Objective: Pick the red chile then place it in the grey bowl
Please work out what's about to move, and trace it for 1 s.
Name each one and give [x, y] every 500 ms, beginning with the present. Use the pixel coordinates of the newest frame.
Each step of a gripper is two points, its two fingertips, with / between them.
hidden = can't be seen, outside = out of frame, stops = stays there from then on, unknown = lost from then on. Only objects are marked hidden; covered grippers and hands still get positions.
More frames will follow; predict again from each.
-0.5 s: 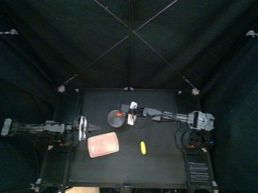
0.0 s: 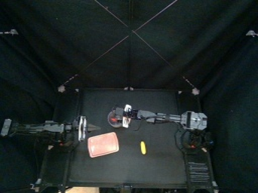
right gripper: [114, 115]/[113, 123] [130, 112]/[128, 120] [152, 120]/[152, 128]

